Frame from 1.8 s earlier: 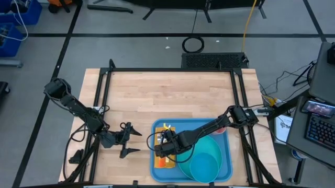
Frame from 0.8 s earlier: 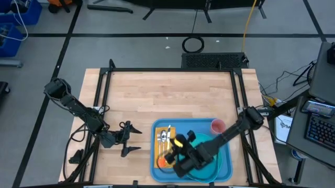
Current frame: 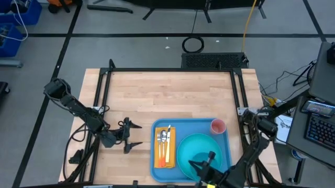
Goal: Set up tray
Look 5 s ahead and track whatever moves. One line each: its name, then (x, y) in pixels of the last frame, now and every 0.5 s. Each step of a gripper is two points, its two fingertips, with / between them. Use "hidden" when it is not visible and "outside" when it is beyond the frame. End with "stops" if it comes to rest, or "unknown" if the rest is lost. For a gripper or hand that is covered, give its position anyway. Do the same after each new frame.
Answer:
blue bowl: (204, 168) (204, 167) (204, 166) (204, 164) (202, 160) (200, 157) (199, 156) stops
robot's left gripper: (142, 128)/(143, 143) (144, 122)/(146, 135) (144, 122)/(146, 135) (144, 123)/(146, 137) (144, 123)/(146, 137) (144, 123)/(146, 137) (144, 123)/(146, 137) (144, 123)/(146, 137) (147, 133)/(145, 148) (151, 134)/(145, 149) (154, 120)/(147, 134)
robot's right gripper: (189, 161)/(189, 161) (200, 163)/(200, 163) (200, 160)/(200, 160) (202, 159)/(202, 159) (199, 154)/(199, 154) (196, 149)/(196, 149) (192, 145)/(192, 145) (191, 148)/(191, 148) (191, 141)/(191, 141) (182, 136)/(182, 136) (186, 115)/(186, 115)

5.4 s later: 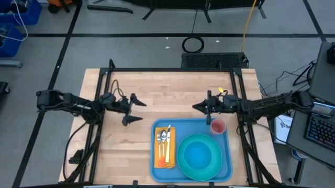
robot's left gripper: (147, 107)/(144, 119) (144, 106)/(140, 119) (140, 104)/(136, 116) (135, 103)/(131, 116) (134, 101)/(132, 113) stops
robot's right gripper: (192, 106)/(192, 106) (202, 105)/(202, 105) (208, 104)/(208, 104) (210, 103)/(210, 103) (209, 105)/(209, 105) stops

